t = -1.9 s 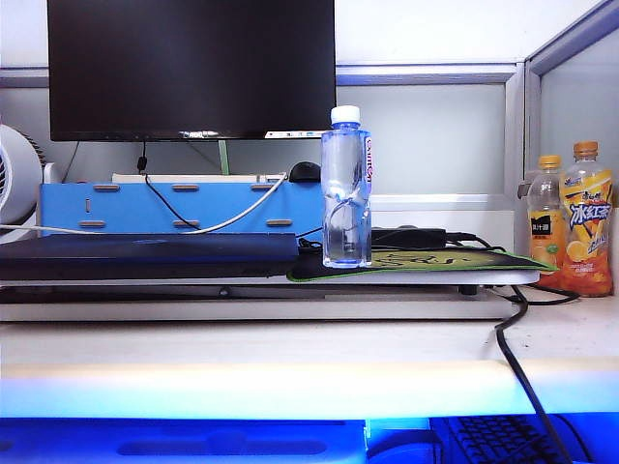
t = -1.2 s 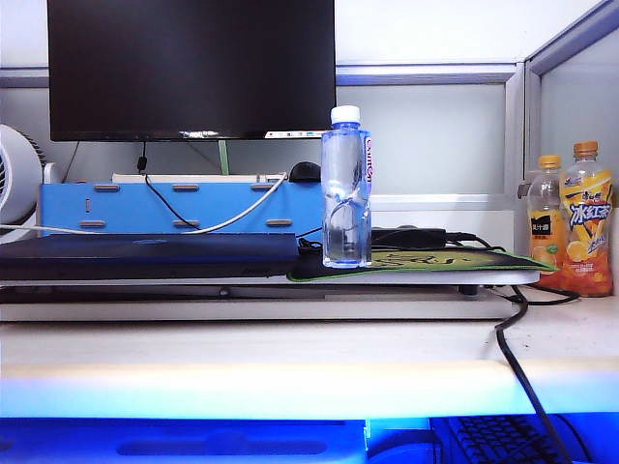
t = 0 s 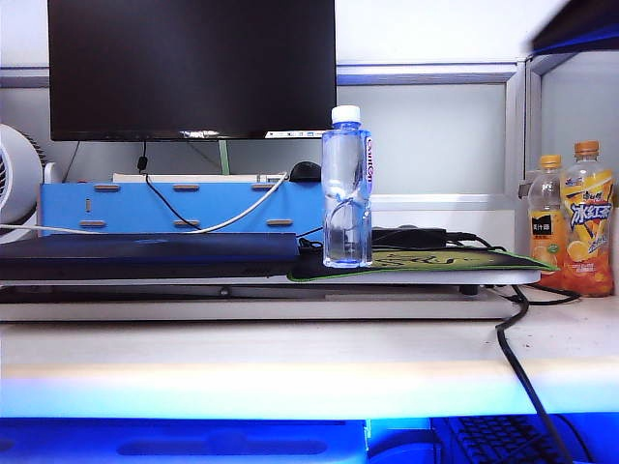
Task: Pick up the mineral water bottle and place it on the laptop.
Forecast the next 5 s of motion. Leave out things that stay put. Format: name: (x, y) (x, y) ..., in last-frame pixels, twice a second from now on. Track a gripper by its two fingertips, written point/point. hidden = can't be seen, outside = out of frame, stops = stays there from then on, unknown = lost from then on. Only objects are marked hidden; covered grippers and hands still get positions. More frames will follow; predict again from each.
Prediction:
clear mineral water bottle: (346, 188) (346, 188) (346, 188) (346, 188) (346, 188) (344, 186) (342, 185) (303, 103) (219, 111) (197, 151) (200, 165)
robot's right gripper: (529, 44)/(530, 44) (421, 94)/(456, 138) (382, 145)/(442, 135) (352, 185)/(410, 173) (323, 195)/(377, 184) (312, 202)/(364, 191) (327, 206)/(349, 201) (303, 146)/(324, 143) (202, 124)/(224, 124) (175, 175)/(197, 173) (158, 164)/(214, 159)

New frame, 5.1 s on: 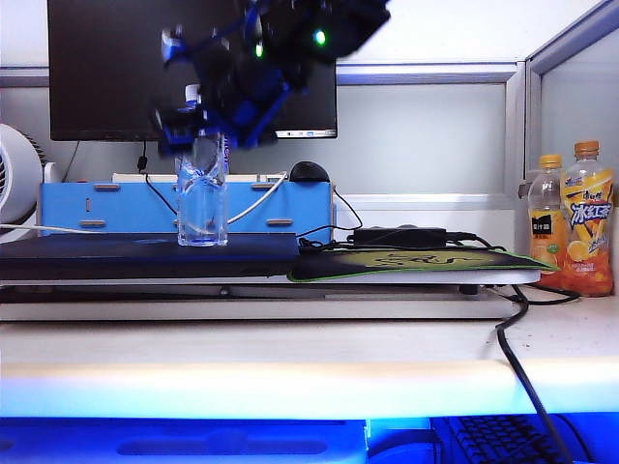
robot's right gripper: (160, 156)/(217, 151) (197, 5)/(230, 5) outside outside outside outside outside outside outside outside outside

